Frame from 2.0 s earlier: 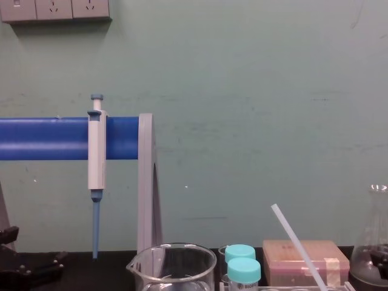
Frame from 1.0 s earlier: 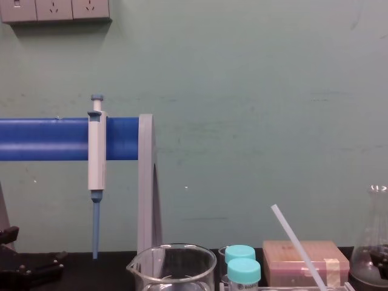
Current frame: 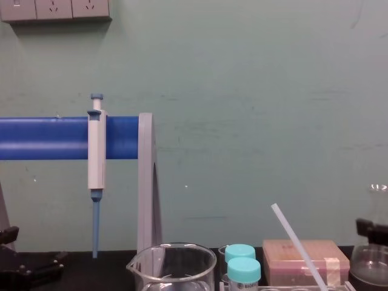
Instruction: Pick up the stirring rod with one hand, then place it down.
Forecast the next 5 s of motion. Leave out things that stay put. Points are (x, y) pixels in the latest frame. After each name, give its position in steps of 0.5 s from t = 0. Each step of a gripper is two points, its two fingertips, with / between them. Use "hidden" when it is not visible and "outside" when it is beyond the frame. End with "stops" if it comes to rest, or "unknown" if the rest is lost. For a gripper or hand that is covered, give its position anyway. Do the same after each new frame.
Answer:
translucent white stirring rod: (323, 287) (323, 287) (323, 287) (323, 287) (323, 287) (322, 286) (322, 284) (322, 266) (337, 238) (345, 162) (350, 116)
right black gripper: (358, 227)/(387, 214) (311, 220)/(338, 207) (288, 257)/(312, 236) (285, 263)/(308, 240) (290, 257)/(303, 244) (298, 252)/(302, 247) (299, 249)/(302, 245) (305, 229)/(308, 225) (330, 199)/(334, 195) (343, 128)/(348, 125) (351, 84)/(356, 81)

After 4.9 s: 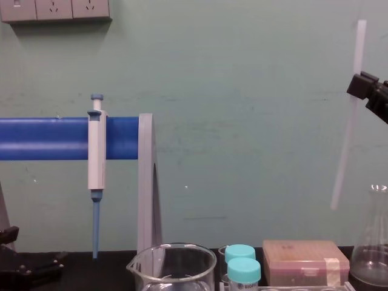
translucent white stirring rod: (350, 115) (349, 118) (349, 121) (349, 131) (349, 134) (347, 143) (345, 152) (343, 170) (341, 207) (336, 237) (337, 272)
right black gripper: (351, 84)/(356, 81) (350, 86)/(356, 84) (350, 89)/(355, 86) (349, 98)/(355, 95) (349, 101)/(354, 98) (346, 110)/(351, 107) (343, 118)/(348, 116) (340, 135)/(345, 133) (336, 170)/(340, 167) (329, 198)/(334, 195) (327, 234)/(331, 230)

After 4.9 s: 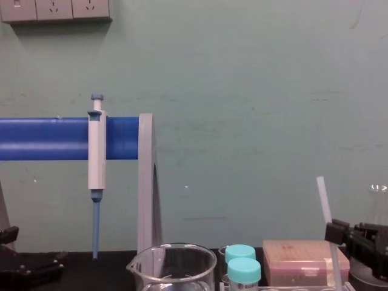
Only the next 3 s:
translucent white stirring rod: (336, 270) (340, 279) (330, 284) (324, 287) stops
right black gripper: (327, 232)/(332, 228) (327, 241)/(331, 238) (320, 244)/(331, 235) (316, 245)/(336, 230) (348, 246)/(364, 229) (381, 255)/(387, 240) (382, 265)/(387, 250)

